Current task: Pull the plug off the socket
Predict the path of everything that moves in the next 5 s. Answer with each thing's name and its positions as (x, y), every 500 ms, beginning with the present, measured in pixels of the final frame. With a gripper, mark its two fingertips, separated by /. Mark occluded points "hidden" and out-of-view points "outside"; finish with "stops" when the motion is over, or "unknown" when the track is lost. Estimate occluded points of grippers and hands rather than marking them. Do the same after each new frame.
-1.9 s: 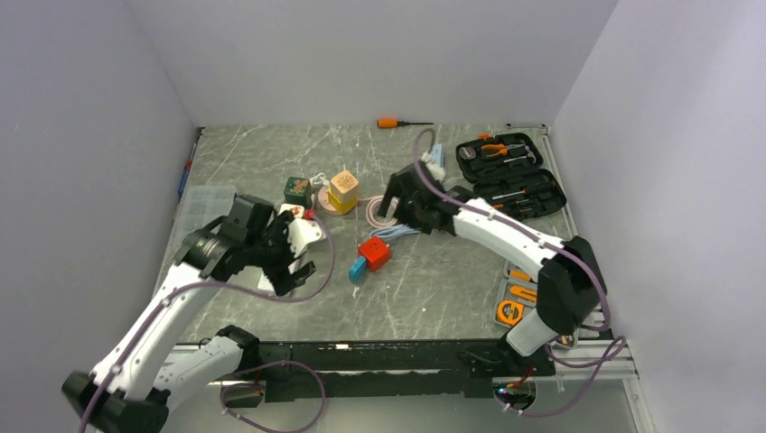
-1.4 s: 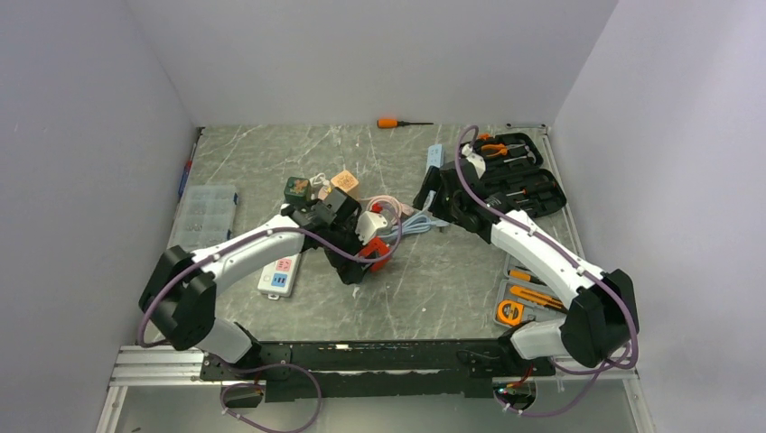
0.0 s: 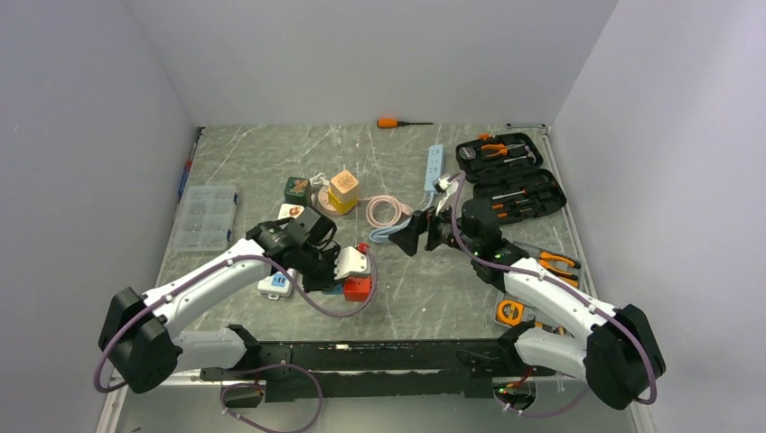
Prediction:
red cube socket: (358, 287) (352, 285) (349, 283) (346, 282) (350, 280) (373, 270) (417, 255) hidden hidden (462, 257) (463, 255)
blue square plug: (336, 287) (328, 284) (325, 283) (322, 282) (321, 280) (314, 271) (319, 263) (340, 261) (368, 260) (387, 263) (414, 265)
robot's left gripper: (333, 285)/(332, 290) (327, 280)/(326, 285) (324, 280)/(324, 285) (321, 281)/(320, 286) (324, 276)/(324, 281) (304, 270)/(303, 275) (314, 260)/(314, 265) (338, 260)/(339, 264) (370, 260)/(370, 264) (388, 264)/(389, 266) (415, 266)/(416, 268)
robot's right gripper: (389, 236)/(411, 223) (357, 270)/(366, 236) (346, 295)/(352, 258) (338, 291)/(343, 267) (344, 289)/(350, 264) (363, 292)/(371, 268) (413, 237)/(435, 233) (456, 243)/(477, 252) (462, 239)/(480, 250) (458, 222)/(488, 242) (471, 198)/(502, 219)

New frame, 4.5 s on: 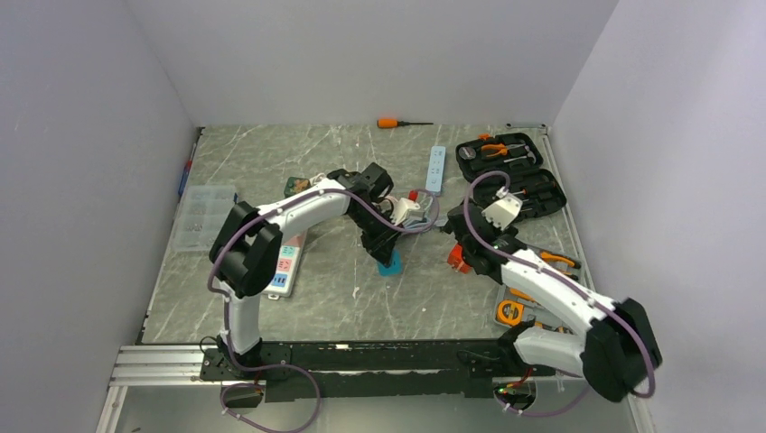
blue square plug: (389, 263) (416, 266) (426, 270) (425, 275) (425, 275) (425, 275) (425, 275) (425, 275) (427, 278) (433, 285) (438, 292)
dark green cube adapter: (297, 189) (297, 189) (297, 189) (297, 189) (297, 189) (297, 189) (297, 189) (297, 189) (299, 193) (305, 204) (309, 217)
white and pink cube adapter: (291, 219) hidden (291, 219) (291, 219) (291, 223) (291, 225) (291, 225) (291, 225) (289, 226) (285, 230) (281, 234)
peach cube adapter: hidden (343, 184) (343, 184) (343, 184) (343, 184) (343, 184) (342, 185) (339, 184) (343, 189) (362, 209) (380, 231)
yellow cube adapter: hidden (342, 200) (342, 200) (342, 200) (342, 200) (342, 200) (342, 200) (340, 198) (342, 202) (360, 222) (375, 242)
round pink socket: hidden (336, 202) (336, 202) (336, 202) (336, 202) (336, 202) (336, 201) (335, 199) (339, 206) (355, 228) (369, 248)
coiled pink cable: (383, 212) (383, 212) hidden (383, 212) (383, 212) (383, 212) (383, 212) hidden hidden hidden (432, 239)
bundled light blue cable: (405, 227) (405, 227) (405, 227) (405, 227) (405, 227) (405, 227) (405, 227) (405, 227) (413, 230) (437, 237) (456, 242)
robot's left gripper: (389, 264)/(390, 266) (416, 266)/(417, 269) (432, 265)/(435, 277) (416, 252)/(422, 276) (313, 168)/(334, 196) (269, 206)/(297, 224) stops
robot's right gripper: (458, 221)/(488, 240) (472, 199)/(503, 219) (475, 203)/(508, 222) (471, 204)/(504, 222) (437, 198)/(471, 208) (349, 201)/(382, 190) (338, 203)/(367, 189) (334, 210)/(360, 196) (337, 205)/(353, 196) (357, 224)/(375, 215) (375, 259)/(393, 247)

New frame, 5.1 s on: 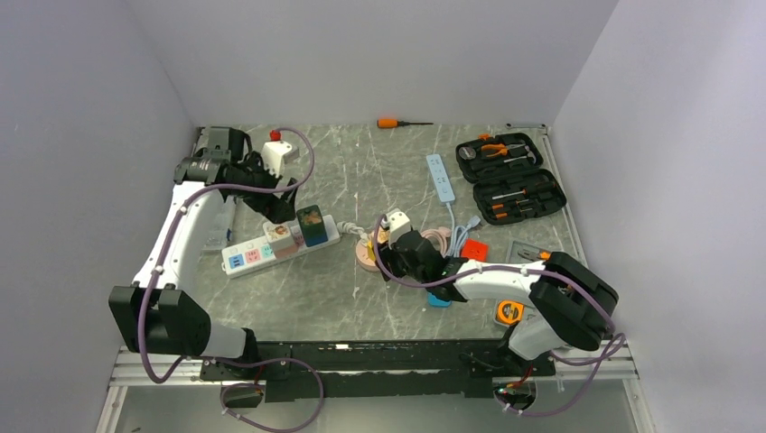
dark green cube adapter: (310, 221) (311, 222) (311, 222) (310, 220) (310, 221) (309, 221) (303, 224) (297, 226) stops
white and pink cube adapter: (280, 236) (279, 234) (279, 235) (280, 236) (281, 237) (282, 238) (275, 242) (269, 245) stops
peach cube adapter: (384, 237) (390, 237) (390, 240) (391, 242) (390, 239) (389, 235) (386, 211) (383, 188) (385, 189) stops
yellow cube adapter: (378, 248) (379, 248) (381, 251) (382, 252) (382, 251) (382, 247) (380, 228) (378, 208) stops
round pink socket: (372, 252) (373, 251) (373, 251) (373, 251) (375, 251) (377, 249) (372, 235) (368, 221) stops
coiled pink cable: (434, 242) (433, 244) (430, 249) (430, 249) (432, 246) (432, 242) (419, 218) (407, 194) stops
robot's left gripper: (272, 198)/(295, 217) (323, 197)/(332, 228) (359, 200)/(350, 233) (368, 214)/(355, 242) (365, 231)/(357, 245) (361, 235)/(360, 237) (360, 237)/(361, 239) (348, 221)/(349, 222) (350, 221)/(364, 234) (344, 224)/(361, 240) (314, 216)/(334, 229)
robot's right gripper: (378, 260)/(396, 249) (373, 250)/(404, 236) (405, 219)/(431, 220) (414, 215)/(438, 220) (420, 213)/(441, 218) (420, 214)/(441, 220) (422, 211)/(445, 219) (423, 215)/(445, 226) stops

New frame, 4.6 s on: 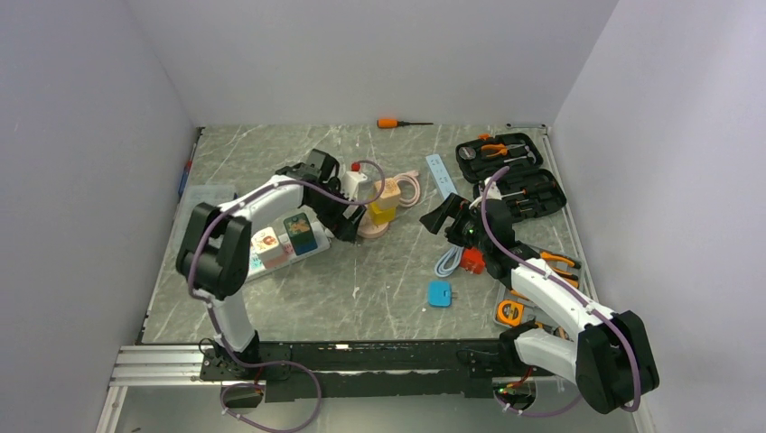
peach cube adapter: (388, 193) (386, 193) (386, 194) (390, 193) (396, 194) (399, 194) (395, 192) (391, 188) (376, 179) (363, 172) (360, 172)
yellow cube adapter: (382, 211) (381, 211) (381, 212) (384, 211) (384, 211) (383, 210) (381, 209) (380, 206) (373, 200) (365, 194) (363, 194)
coiled pink cable: (405, 189) (403, 189) (402, 189) (404, 188) (403, 188) (401, 188) (401, 188) (400, 188) (393, 185) (384, 181) (380, 181)
robot's left gripper: (338, 222)/(355, 241) (320, 224)/(339, 240) (333, 226)/(350, 246) (348, 231)/(351, 235) (351, 234)/(356, 236) (354, 225)/(358, 227) (351, 225)/(356, 225) (351, 226)/(355, 226) stops
robot's right gripper: (423, 217)/(446, 228) (424, 216)/(448, 226) (425, 215)/(450, 225) (425, 217)/(448, 228) (408, 227)/(426, 242) (375, 226)/(390, 241) (369, 230)/(379, 251) (364, 215)/(369, 236) (366, 216)/(369, 225) stops

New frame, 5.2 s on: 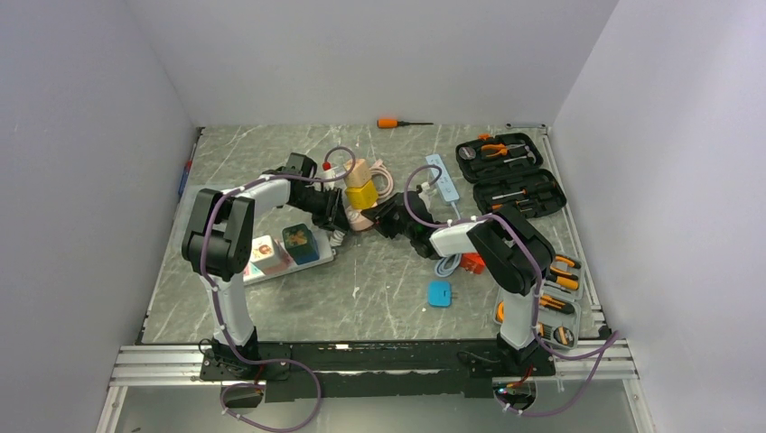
large white power strip: (276, 260) (271, 261) (269, 260) (275, 263) (275, 263) (277, 263) (283, 264) (288, 265) (303, 260) (313, 239) (312, 237)
dark green cube adapter: (297, 239) (286, 239) (289, 249) (326, 280) (328, 280) (330, 273) (331, 259) (333, 244) hidden hidden hidden
white and pink cube adapter: (266, 254) (255, 255) (257, 264) (290, 292) (292, 292) (296, 287) (303, 275) (311, 264) hidden hidden hidden
peach cube adapter: (358, 172) (356, 167) (355, 164) (358, 158) (356, 155) (359, 156) (368, 165) (376, 173) (376, 175) (376, 178) (377, 182)
yellow cube adapter: (361, 194) (360, 190) (361, 187) (363, 182) (360, 179) (363, 180) (375, 187) (386, 195) (387, 196) (389, 197) (392, 200)
round pink socket: (360, 215) (359, 213) (358, 210) (361, 205) (358, 202) (362, 203) (375, 210) (387, 218) (389, 220) (392, 221) (397, 223)
coiled pink cable: (378, 181) (375, 181) (369, 181) (368, 182) (365, 180) (368, 178) (381, 176) (393, 174) (394, 173) (396, 176) (398, 178)
robot's left gripper: (349, 233)/(353, 232) (345, 225)/(348, 224) (345, 222)/(348, 222) (345, 213)/(348, 212) (345, 213)/(348, 213) (355, 199)/(354, 199) (347, 217)/(346, 217) (348, 207)/(347, 204) (343, 189)/(340, 181) (315, 185)/(310, 172) (300, 151)/(296, 141)
robot's right gripper: (364, 213)/(368, 219) (364, 209)/(369, 215) (363, 207)/(368, 214) (364, 201)/(369, 207) (362, 201)/(367, 207) (370, 213)/(375, 219) (379, 210)/(385, 216) (392, 213)/(399, 218) (394, 213)/(401, 218) (397, 213)/(404, 218) (402, 214)/(409, 219)

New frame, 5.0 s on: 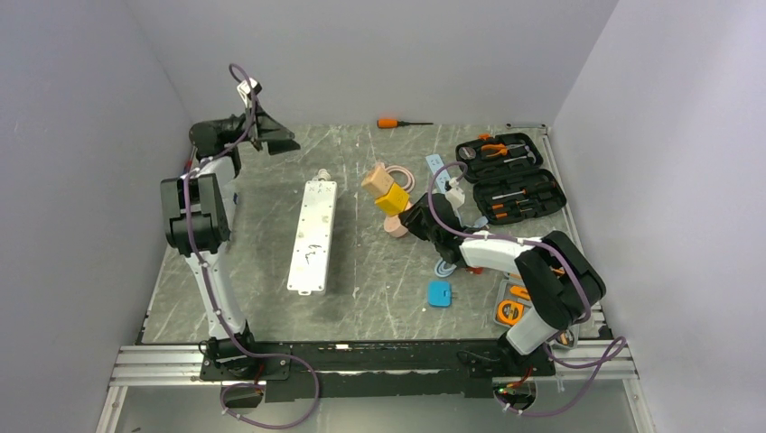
peach cube adapter: (377, 182) (371, 180) (367, 179) (368, 184) (373, 194) (375, 212) (369, 215) (368, 216) (365, 214) (362, 207) (363, 199)
yellow cube adapter: (393, 200) (387, 196) (385, 194) (389, 195) (396, 204) (403, 216) (398, 218) (395, 221) (393, 219) (389, 213) (390, 204)
round pink socket: (397, 224) (395, 220) (396, 217) (402, 216) (410, 221) (422, 228) (420, 232) (418, 233) (416, 230) (413, 221) (417, 211)
coiled pink cable: (399, 178) (396, 181) (394, 185) (391, 196) (387, 211) (388, 223) hidden hidden hidden hidden hidden
robot's left gripper: (300, 147)/(295, 137) (285, 58)/(285, 90) (252, 43)/(283, 75) (340, 148)/(345, 189) (371, 178)/(374, 218) (388, 187)/(397, 220) (397, 203)/(407, 233) (398, 210)/(405, 231) (395, 205)/(401, 227) (393, 201)/(399, 223) (400, 190)/(405, 214)
robot's right gripper: (402, 214)/(409, 219) (397, 209)/(405, 214) (396, 210)/(404, 214) (402, 202)/(411, 204) (411, 205)/(420, 205) (423, 216)/(432, 216) (420, 218)/(429, 217) (417, 218)/(426, 217) (411, 220)/(431, 217) (402, 228)/(425, 221) (394, 232)/(413, 228)

